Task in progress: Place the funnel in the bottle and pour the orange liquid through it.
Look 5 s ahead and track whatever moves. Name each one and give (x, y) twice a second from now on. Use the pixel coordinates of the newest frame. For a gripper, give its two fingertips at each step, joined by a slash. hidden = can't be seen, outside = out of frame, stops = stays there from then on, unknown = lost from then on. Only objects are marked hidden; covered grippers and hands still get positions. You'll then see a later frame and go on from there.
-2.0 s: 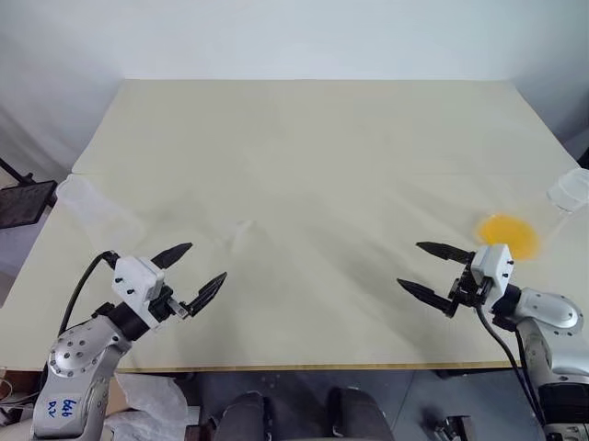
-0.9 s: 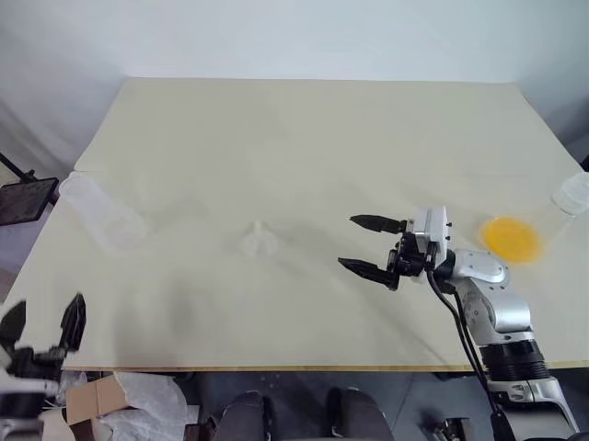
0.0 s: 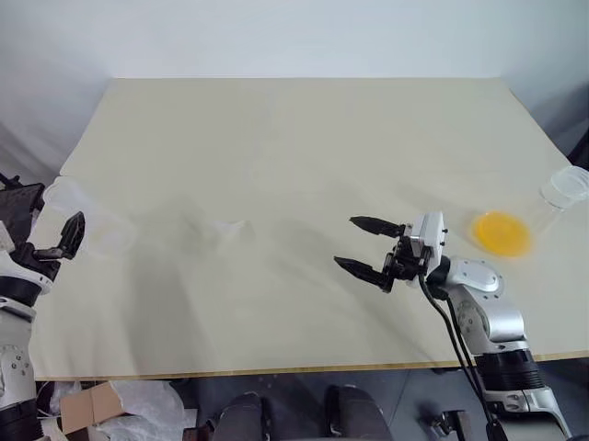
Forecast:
frosted plastic bottle: (91, 219) (91, 219) (169, 217) (266, 214) (336, 215) (354, 220) stops
clear plastic funnel: (227, 234) (229, 236) (234, 237) (241, 238) (249, 238) hidden hidden (244, 237) (246, 236) (248, 235) (254, 235)
clear juice carafe: (527, 215) (527, 215) (531, 217) (535, 220) (541, 223) (541, 223) (539, 222) (537, 221) (539, 222) stops
left gripper: (26, 210)/(81, 211) (63, 190)/(109, 195) (152, 188)/(188, 199) (262, 186)/(288, 206) (341, 186)/(359, 211) (364, 189)/(379, 220) (336, 175)/(355, 217) (255, 157)/(277, 195) (245, 191)/(271, 221) (236, 226)/(266, 247) (248, 229)/(270, 241)
right gripper: (333, 257)/(349, 219) (330, 255)/(346, 217) (370, 264)/(392, 228) (419, 275)/(450, 243) (454, 285)/(491, 257) (435, 283)/(472, 255) (414, 278)/(448, 248) (389, 269)/(416, 237) (376, 266)/(398, 231) (363, 262)/(381, 224) (360, 265)/(379, 228)

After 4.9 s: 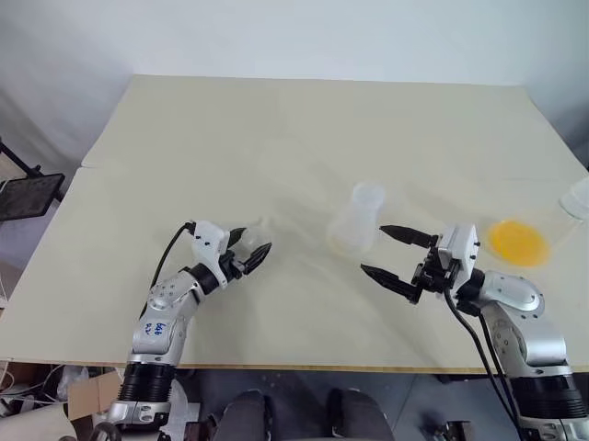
clear plastic funnel: (252, 235) (261, 235) (234, 243) (289, 182) (327, 162) (343, 174) (354, 181) (364, 182) (366, 185) (366, 186) (361, 185)
clear juice carafe: (542, 224) (544, 225) (545, 226) (542, 223) (536, 219) (537, 218) (538, 219) (538, 219) (537, 219) (537, 219) (531, 215)
left gripper: (247, 228)/(272, 243) (252, 232)/(260, 232) (227, 232)/(233, 236) (280, 171)/(285, 178) (318, 156)/(323, 161) (334, 171)/(338, 176) (345, 175)/(350, 179) (359, 161)/(364, 166) (286, 144)/(298, 173) (259, 201)/(271, 240) (256, 211)/(272, 250)
right gripper: (360, 265)/(378, 227) (362, 267)/(381, 231) (396, 267)/(424, 234) (438, 262)/(478, 237) (443, 268)/(485, 248) (431, 268)/(474, 248) (423, 265)/(467, 246) (417, 264)/(461, 245) (454, 255)/(504, 241) (537, 264)/(574, 261) (534, 231)/(583, 233)

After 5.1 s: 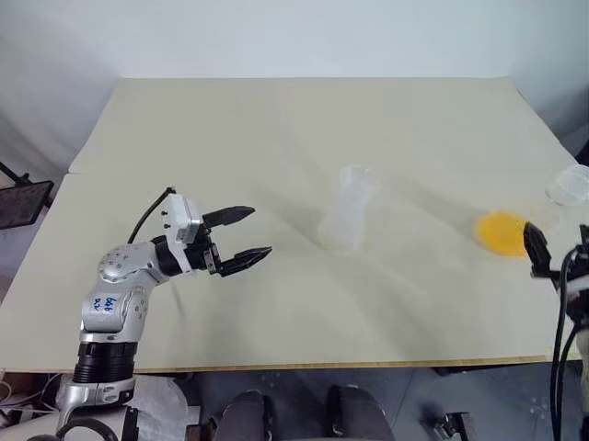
clear juice carafe: (529, 214) (533, 210) (533, 210) (532, 208) (530, 207) (462, 181) (421, 159) (427, 138) (432, 129) (438, 123) (443, 119)
left gripper: (256, 209)/(272, 248) (260, 209)/(278, 249) (263, 208)/(281, 249) (268, 206)/(286, 248) (271, 205)/(289, 248) (276, 196)/(296, 237) (282, 189)/(305, 228) (294, 189)/(318, 228) (296, 189)/(319, 228) stops
right gripper: (528, 221)/(582, 224) (526, 189)/(578, 186) (528, 185)/(578, 182) (533, 178)/(579, 176) (533, 173)/(577, 171) (449, 158)/(495, 142) (388, 152)/(428, 122) (375, 161)/(398, 117) (381, 155)/(399, 113) (386, 153)/(401, 110) (387, 152)/(399, 111)

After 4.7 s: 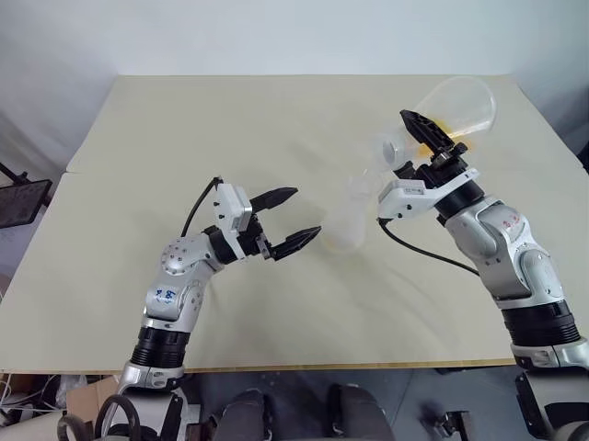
clear juice carafe: (442, 120) (443, 118) (445, 115) (446, 114) (445, 114) (443, 115) (443, 114) (445, 112) (445, 108) (445, 103) (445, 98)
left gripper: (298, 189)/(322, 227) (298, 188)/(322, 225) (298, 187)/(322, 224) (298, 186)/(323, 222) (300, 185)/(325, 222) (301, 184)/(325, 221) (301, 183)/(327, 220) (301, 182)/(327, 219) stops
right gripper: (387, 152)/(400, 110) (387, 152)/(398, 111) (388, 152)/(396, 112) (388, 152)/(396, 112) (387, 154)/(394, 114) (385, 155)/(391, 116) (385, 156)/(390, 117) (386, 156)/(391, 116) (386, 153)/(390, 114) (386, 151)/(388, 111) (386, 148)/(387, 108)

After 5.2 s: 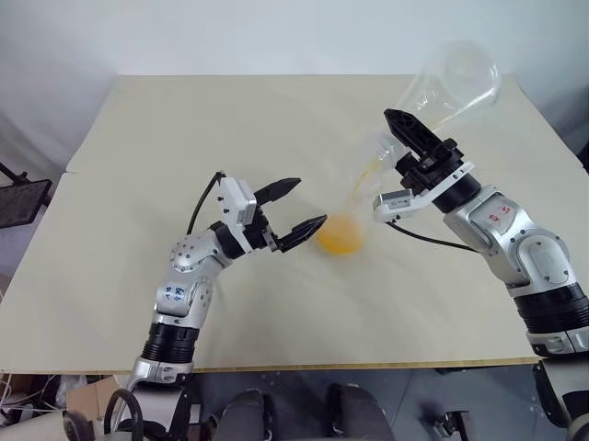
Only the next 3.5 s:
clear juice carafe: (443, 98) (446, 105) (449, 111) (463, 156) (489, 186) (495, 186) stops
left gripper: (302, 179)/(328, 215) (302, 179)/(328, 215) (302, 179)/(328, 215) (302, 179)/(328, 215) (301, 179)/(327, 215) (297, 178)/(322, 214) (270, 194)/(294, 231) (237, 227)/(258, 267)
right gripper: (384, 149)/(385, 110) (388, 149)/(395, 109) (393, 150)/(405, 107) (441, 151)/(472, 132) (490, 151)/(532, 148) (501, 148)/(554, 147) (517, 123)/(577, 104) (445, 250)/(469, 211)

